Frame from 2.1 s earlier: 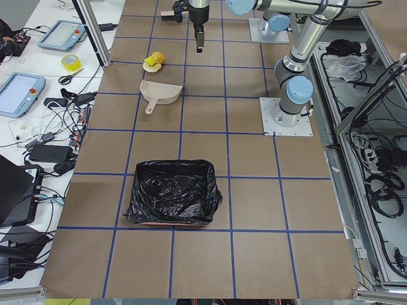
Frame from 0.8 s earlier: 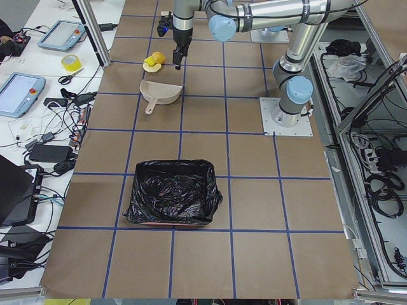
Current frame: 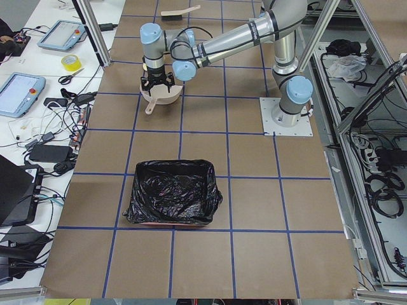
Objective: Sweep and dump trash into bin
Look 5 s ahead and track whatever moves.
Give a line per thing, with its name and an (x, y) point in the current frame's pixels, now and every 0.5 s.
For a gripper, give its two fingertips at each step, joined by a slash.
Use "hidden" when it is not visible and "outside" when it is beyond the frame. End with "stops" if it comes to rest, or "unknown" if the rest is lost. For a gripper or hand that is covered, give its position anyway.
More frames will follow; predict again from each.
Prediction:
hand brush with black bristles: (177, 13) (177, 13) (177, 13) (177, 13) (177, 13) (177, 13) (172, 14) (167, 15) (163, 22) (163, 31) (162, 40)
robot's left gripper: (151, 95)/(169, 92) (145, 101)/(162, 100) (145, 104)/(162, 103) (146, 105)/(162, 105) (149, 106)/(159, 106) (152, 107)/(157, 107) (151, 106)/(157, 106) (151, 102)/(157, 102) (150, 102)/(156, 101) stops
robot's right gripper: outside (191, 1)/outside (192, 10)/(190, 3) (192, 14)/(190, 7) (193, 15)/(190, 9) (192, 15)/(191, 12) (191, 13)/(190, 11) (184, 14)/(183, 11) (178, 25)/(178, 23) (176, 37)/(176, 34) (174, 44)/(174, 42)

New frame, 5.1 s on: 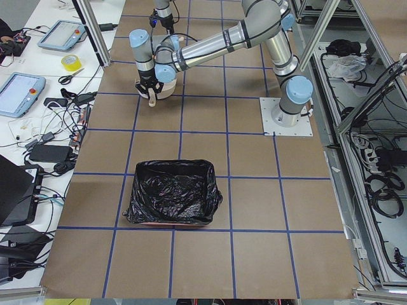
hand brush with black bristles: (162, 42) (160, 48) (158, 56) (157, 64) (155, 70) (155, 74) (157, 74) (161, 68) (164, 61) (175, 54) (184, 55)
robot's right gripper: (174, 46)/(174, 43) (173, 52)/(173, 50) (172, 57)/(173, 55) (171, 67)/(172, 65) (171, 73)/(172, 70) (172, 81)/(173, 79) (174, 78)/(175, 76) (176, 72)/(177, 70) (180, 67)/(182, 64) (188, 58)/(190, 55) (197, 57)/(200, 55)

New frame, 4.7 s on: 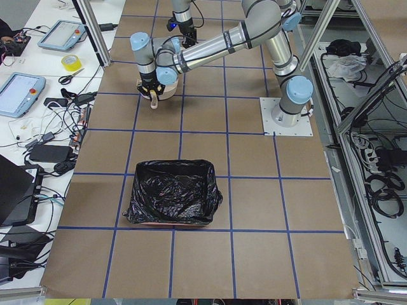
beige dustpan: (157, 89) (157, 89) (157, 89) (157, 89) (157, 89) (157, 89) (157, 89) (157, 89) (157, 91) (155, 96) (154, 104)
hand brush with black bristles: (181, 51) (187, 58) (190, 64) (189, 70) (186, 71) (182, 73) (179, 74) (182, 69) (185, 57) (178, 35) (171, 15)
robot's left gripper: (152, 101)/(158, 101) (152, 101)/(158, 101) (152, 101)/(158, 101) (152, 101)/(158, 101) (152, 101)/(158, 101) (152, 101)/(158, 101) (152, 101)/(158, 101) (152, 101)/(158, 101) (153, 104)/(159, 103) (152, 108)/(158, 107) (150, 117)/(157, 116)
robot's right gripper: (192, 55)/(194, 52) (201, 62)/(203, 59) (204, 68)/(206, 65) (203, 73)/(205, 70) (198, 75)/(199, 72) (192, 77)/(194, 74) (192, 77)/(194, 74) (195, 73)/(196, 71) (200, 62)/(201, 59) (191, 39)/(192, 36) (186, 11)/(187, 9)

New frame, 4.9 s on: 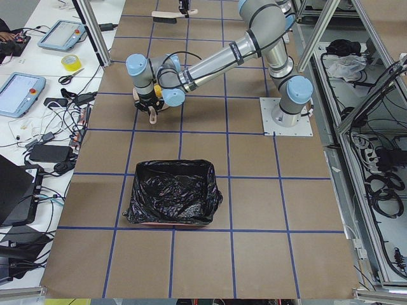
beige dustpan: (153, 101) (156, 110) (159, 120) (164, 134) (175, 166) (183, 191) (182, 201) (175, 200) (171, 200) (173, 200) (173, 193)
hand brush with black bristles: (171, 16) (171, 12) (170, 9) (170, 6) (172, 10) stops
orange-yellow toy potato: (160, 91) (162, 100) (165, 110) (170, 125) (184, 155) (192, 180) (190, 189) (185, 185) (185, 180) (198, 180) (200, 180)
yellow and green sponge: hidden hidden hidden (158, 120) hidden hidden (173, 196) (165, 186) (165, 180) (162, 178) hidden
pale curved bread piece: hidden hidden hidden hidden hidden hidden hidden (160, 196) (160, 187) hidden hidden
robot's left gripper: (151, 115)/(157, 114) (151, 122)/(157, 121) (152, 128)/(159, 127) (157, 156)/(165, 154) (169, 189)/(177, 188) (172, 221)/(181, 221) (162, 227)/(172, 228) (147, 217)/(156, 219) (142, 213)/(152, 215) (144, 210)/(154, 212) (144, 206)/(153, 208)
robot's right gripper: (187, 19)/(188, 16) (184, 2)/outside (184, 4)/(184, 2) (185, 10)/(185, 7) (186, 12)/(186, 10) (187, 15)/(187, 12) (187, 14)/(187, 12) (186, 14)/(186, 12) (186, 15)/(187, 12) (186, 15)/(186, 13) (184, 11)/(185, 3)

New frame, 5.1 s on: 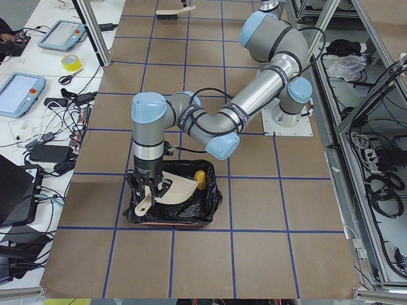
beige dustpan: (172, 191) (161, 146) (151, 111) (151, 97) (154, 92) (156, 92) (158, 93) stops
robot's left gripper: (144, 201)/(153, 203) (137, 164)/(146, 165) (133, 124)/(140, 125) (143, 110)/(150, 109) (145, 104)/(151, 104) (145, 104)/(151, 104) (147, 104)/(153, 104) (147, 103)/(154, 103) (145, 92)/(153, 91) (153, 74)/(162, 69) (173, 65)/(180, 58)
robot's right gripper: (185, 7)/outside outside outside outside stops

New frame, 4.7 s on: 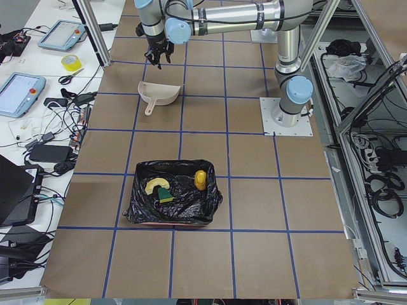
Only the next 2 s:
robot's left gripper: (161, 68)/(169, 62) (183, 62)/(189, 54) (199, 58)/(202, 48) (190, 58)/(191, 46) (184, 55)/(186, 42)

